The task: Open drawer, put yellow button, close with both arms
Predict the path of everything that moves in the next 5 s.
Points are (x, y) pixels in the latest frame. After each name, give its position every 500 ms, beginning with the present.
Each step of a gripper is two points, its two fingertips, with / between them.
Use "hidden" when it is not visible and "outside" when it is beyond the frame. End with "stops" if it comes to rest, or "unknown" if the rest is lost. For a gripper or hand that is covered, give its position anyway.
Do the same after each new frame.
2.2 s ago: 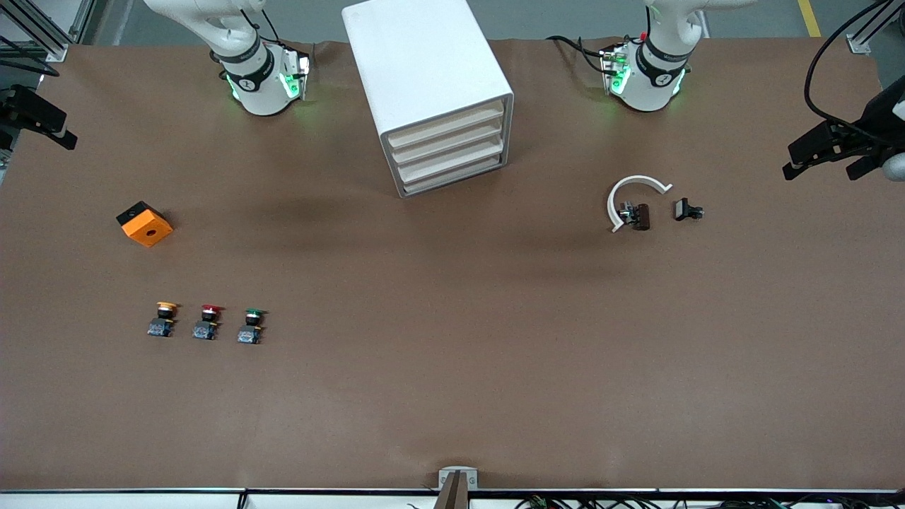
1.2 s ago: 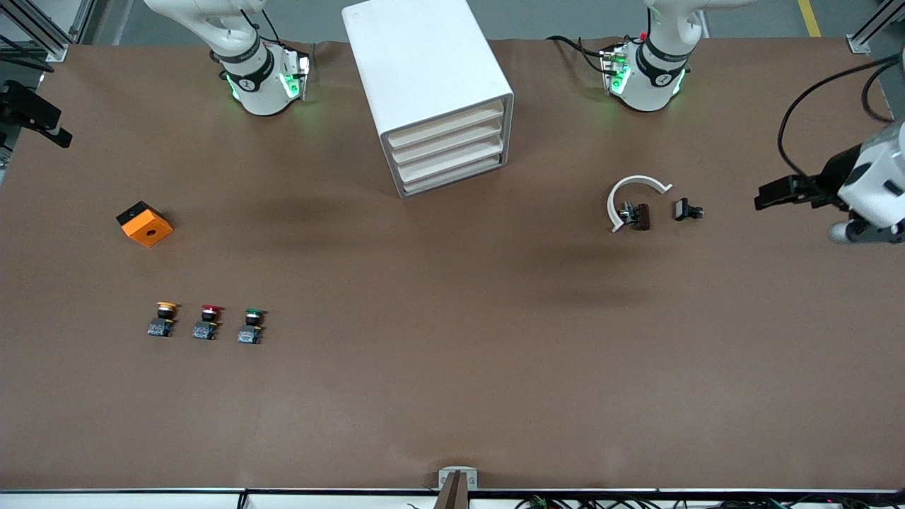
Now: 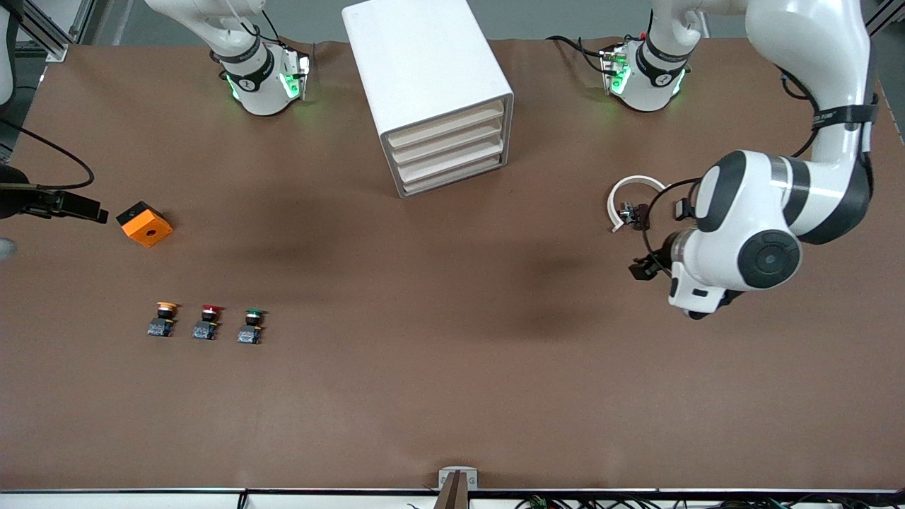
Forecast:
yellow push button: (163, 320) (163, 320) (163, 320) (163, 320) (163, 320) (163, 320) (163, 320) (163, 320) (167, 315) (177, 302) (186, 290)
robot's left gripper: (635, 261)/(673, 235) (570, 237)/(594, 198) (535, 221)/(544, 181) (516, 191)/(522, 158) (503, 174)/(506, 154) (489, 156)/(491, 139) (475, 140)/(477, 123) (471, 133)/(473, 117) (468, 117)/(468, 109) stops
robot's right gripper: (50, 215)/(102, 220) (65, 254)/(111, 261) (86, 281)/(127, 289) (105, 298)/(144, 307) (125, 315)/(161, 323) (136, 325)/(172, 332) (139, 327)/(175, 334) (146, 324)/(175, 330) (156, 325)/(172, 328) (159, 313)/(175, 316) (161, 298)/(176, 304)

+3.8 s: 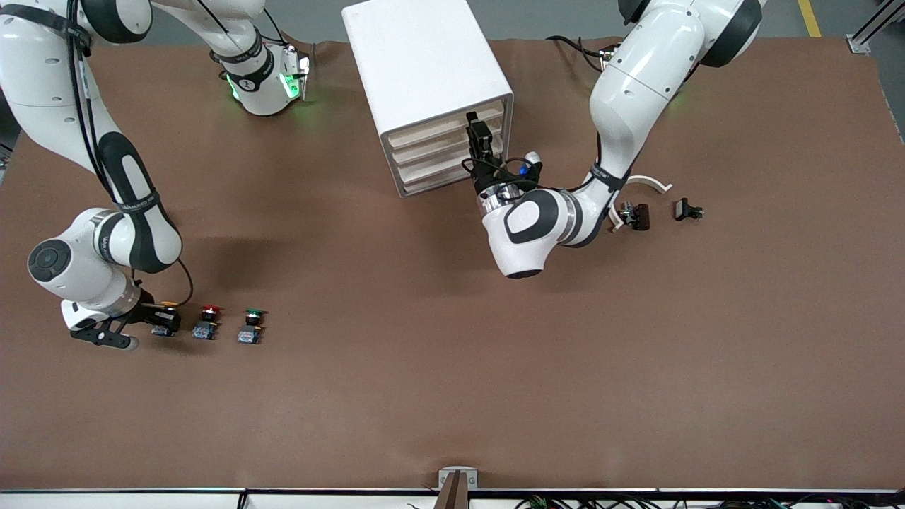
yellow push button: (164, 320) (173, 307) (183, 294) (192, 282) (250, 261) (310, 238) (381, 198) (440, 166) (462, 160) (473, 157) (476, 158)
white cabinet drawer: (430, 73) (430, 73) (430, 73) (430, 73) (440, 96) (450, 119) (456, 132) (460, 142) stops
robot's left gripper: (468, 123)/(469, 112) (468, 112)/(468, 106) (468, 110)/(468, 108) (470, 113)/(470, 110) (479, 131)/(479, 129) (489, 151)/(490, 149) (503, 169)/(503, 167) (504, 174)/(505, 169) (512, 191)/(515, 169) (522, 208)/(534, 177) (544, 223)/(569, 189)
robot's right gripper: (156, 325)/(171, 329) (162, 318)/(177, 321) (155, 304)/(171, 309) (185, 289)/(200, 297) (233, 278)/(248, 288) (307, 240)/(320, 254) (382, 199)/(395, 213) (430, 171)/(443, 184) (452, 165)/(465, 178) (465, 159)/(478, 171) (470, 163)/(483, 174)

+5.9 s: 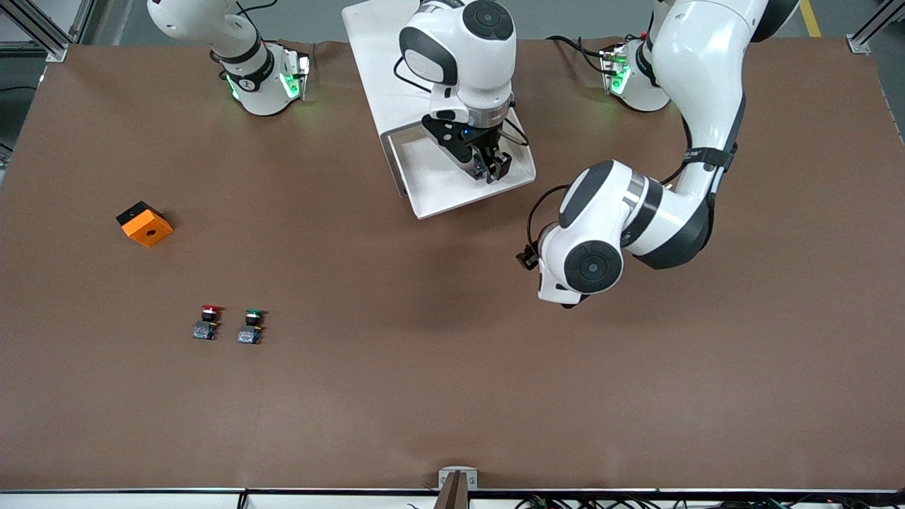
white cabinet drawer: (458, 144) (458, 144) (458, 144) (457, 144) (457, 144) (452, 136) (444, 114) (434, 88) (431, 77) stops
robot's left gripper: (530, 247)/(565, 221) (526, 260)/(564, 238) (505, 263)/(544, 245) (475, 247)/(516, 232) (457, 233)/(498, 221) (441, 210)/(481, 199) (427, 182)/(466, 170) (420, 164)/(458, 152) (415, 153)/(452, 139) stops
robot's right gripper: (468, 160)/(489, 180) (448, 159)/(479, 189) (344, 190)/(385, 218) (171, 198)/(223, 214) (72, 209)/(125, 215) (54, 202)/(107, 209) (35, 192)/(90, 200) (1, 160)/(61, 168) outside/(59, 161) (5, 131)/(63, 138) (1, 124)/(58, 131)

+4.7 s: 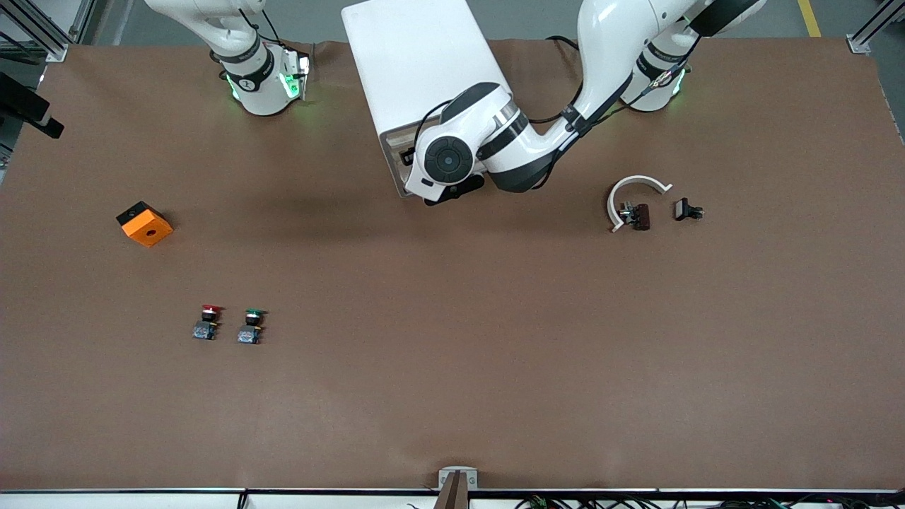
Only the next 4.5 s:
robot's left gripper: (414, 150)/(451, 136) (414, 153)/(450, 138) (447, 205)/(484, 185) (530, 244)/(569, 222) (644, 222)/(691, 208) (726, 185)/(780, 179) (738, 178)/(789, 173) (765, 173)/(821, 167) (777, 162)/(836, 156) (775, 166)/(834, 161)

